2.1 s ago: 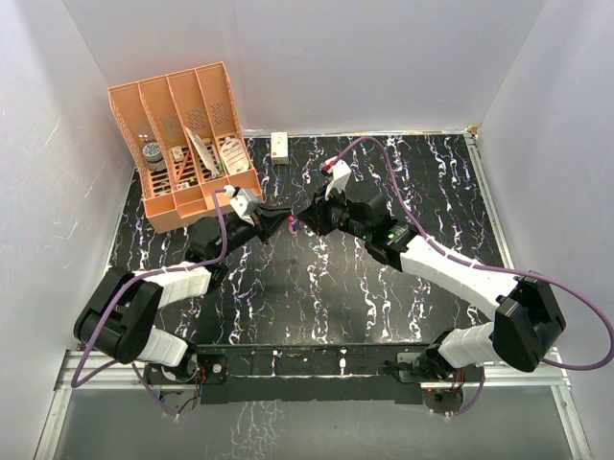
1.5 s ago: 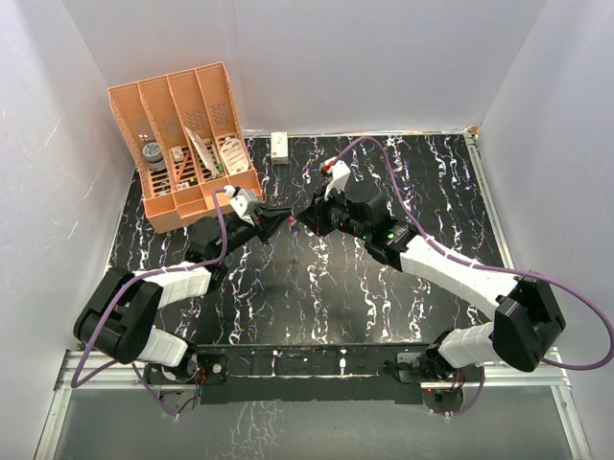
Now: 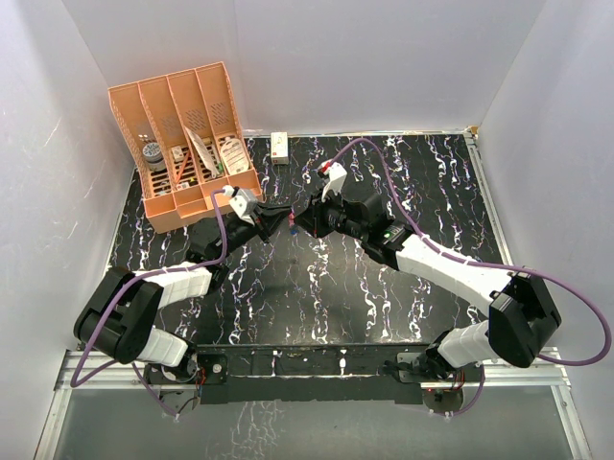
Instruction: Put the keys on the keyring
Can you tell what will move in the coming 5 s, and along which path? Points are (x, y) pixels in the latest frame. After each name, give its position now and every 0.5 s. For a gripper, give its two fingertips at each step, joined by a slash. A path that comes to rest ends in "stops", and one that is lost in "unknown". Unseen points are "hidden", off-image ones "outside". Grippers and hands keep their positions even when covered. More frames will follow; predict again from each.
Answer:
blue-headed key: (294, 230) (296, 228) (297, 227) (297, 226) (301, 223) (303, 223) (299, 220) (299, 215) (298, 210) (297, 206) (297, 203)
robot's left gripper: (292, 208)/(293, 209) (293, 208)/(294, 209) (293, 209)/(295, 211) (294, 208)/(295, 210) (295, 208)/(296, 210) (295, 208)/(296, 209) (293, 206)/(294, 207) (291, 202)/(291, 203) (289, 197)/(290, 198) (287, 194)/(288, 195) (287, 191)/(288, 191)
robot's right gripper: (295, 218)/(296, 217) (298, 217)/(299, 217) (300, 215)/(301, 214) (301, 214)/(302, 213) (300, 213)/(306, 211) (307, 204)/(314, 201) (306, 206)/(314, 203) (303, 209)/(311, 206) (301, 204)/(309, 201) (299, 193)/(307, 193) (298, 192)/(305, 192)

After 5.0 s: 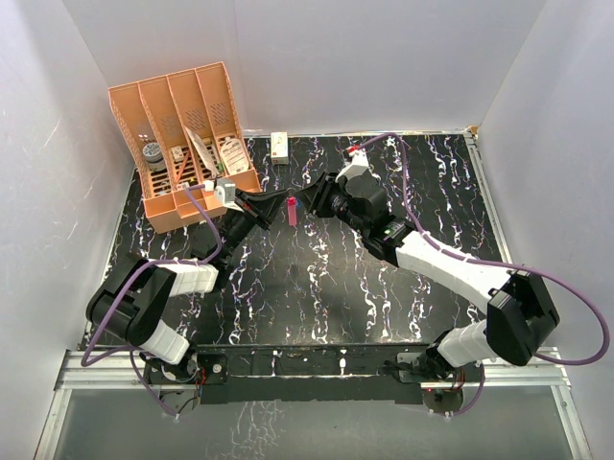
keyring with pink strap: (292, 209) (293, 209) (291, 211) (295, 211) (294, 209) (295, 208) (304, 201) (306, 192) (310, 194) (322, 193) hidden
robot's left gripper: (287, 190)/(288, 191) (287, 190)/(288, 191) (288, 191)/(289, 192) (290, 192)/(291, 193) (291, 192)/(292, 193) (290, 192)/(292, 193) (289, 190)/(295, 195) (306, 194)/(316, 204) (304, 191)/(318, 202) (295, 195)/(310, 205) (283, 195)/(299, 203)
robot's right gripper: (298, 192)/(304, 192) (296, 194)/(302, 194) (295, 194)/(300, 194) (296, 192)/(301, 193) (297, 190)/(299, 191) (299, 191)/(301, 191) (309, 183)/(311, 183) (309, 174)/(310, 174) (316, 177)/(318, 176) (326, 174)/(328, 174) (327, 171)/(328, 170)

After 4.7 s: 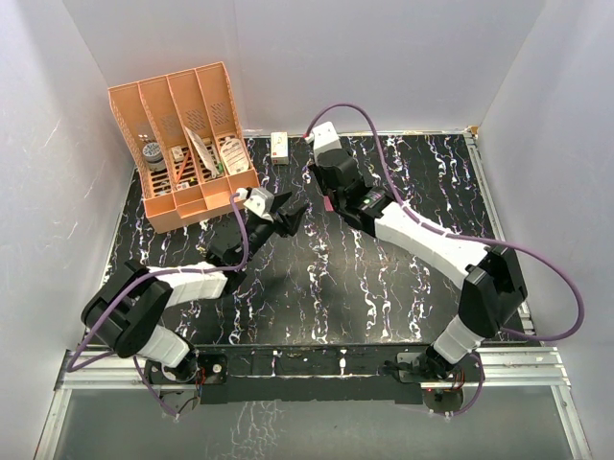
keyring with pink strap: (325, 196) hidden hidden hidden hidden hidden (297, 204) (298, 199) (298, 197) (297, 193) hidden
robot's left gripper: (292, 193)/(307, 203) (280, 193)/(296, 201) (285, 198)/(302, 206) (297, 191)/(315, 201) (303, 185)/(322, 198) (299, 178)/(320, 191) (295, 176)/(317, 188) (290, 177)/(312, 188) (289, 176)/(311, 187) (285, 178)/(307, 188) (292, 187)/(308, 197)
robot's right gripper: (328, 170)/(330, 169) (330, 171)/(331, 170) (328, 159)/(329, 158) (319, 168)/(320, 167) (309, 173)/(310, 172) (307, 181)/(308, 179) (308, 178)/(310, 177) (314, 179)/(315, 178) (315, 180)/(316, 179) (317, 178)/(319, 177) (323, 180)/(324, 178)

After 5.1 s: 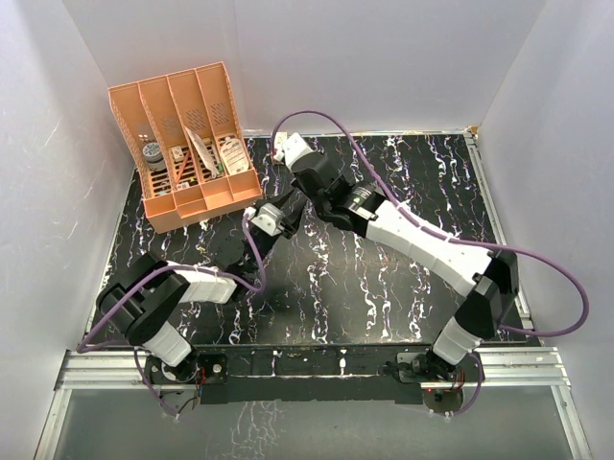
keyring with pink strap: hidden (322, 199) (316, 202) (315, 205) (315, 208) (315, 208) (312, 204) (310, 196) (311, 179) (316, 172) (319, 168)
blue-headed key: hidden hidden hidden hidden hidden hidden hidden (315, 189) (316, 174) (321, 167) (324, 162)
robot's left gripper: (294, 190)/(306, 198) (300, 194)/(312, 205) (300, 180)/(310, 191) (311, 183)/(317, 191) (313, 182)/(316, 188) (315, 183)/(315, 184) (313, 180)/(314, 181) (308, 175)/(309, 176) (304, 159)/(305, 160) (312, 150)/(313, 151) (314, 143)/(315, 144)
robot's right gripper: (325, 180)/(326, 179) (328, 173)/(330, 172) (323, 178)/(325, 176) (318, 179)/(319, 177) (317, 181)/(318, 180) (318, 183)/(319, 181) (316, 182)/(319, 178) (327, 170)/(336, 165) (337, 158)/(346, 156) (333, 154)/(341, 152) (333, 153)/(340, 152)

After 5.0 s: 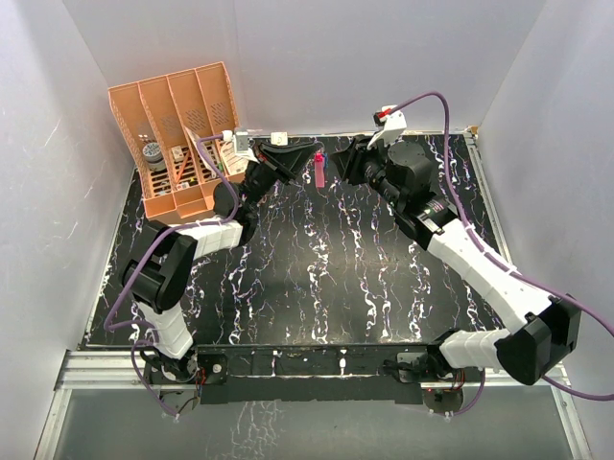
keyring with pink strap: (319, 168) (320, 169) (320, 169) (320, 169) (322, 169) (322, 168) (322, 168) (328, 163) (329, 154) (330, 151) (331, 168)
blue-headed key: (324, 162) (325, 164) (326, 165) (325, 164) (327, 164) (328, 164) (328, 163) (333, 159) (336, 153) (338, 151) (338, 170)
robot's left gripper: (315, 143)/(315, 144) (316, 145)/(317, 146) (317, 146)/(317, 147) (318, 147)/(319, 147) (320, 146)/(321, 146) (321, 146)/(321, 147) (322, 144)/(322, 145) (318, 143)/(322, 147) (313, 153)/(321, 162) (328, 163)/(340, 177) (325, 163)/(342, 177)
robot's right gripper: (333, 153)/(340, 152) (329, 151)/(336, 150) (328, 148)/(335, 147) (327, 147)/(334, 146) (326, 147)/(330, 147) (326, 146)/(330, 145) (327, 145)/(329, 145) (331, 141)/(333, 141) (338, 132)/(340, 132) (333, 130)/(335, 129) (332, 153)/(334, 153)

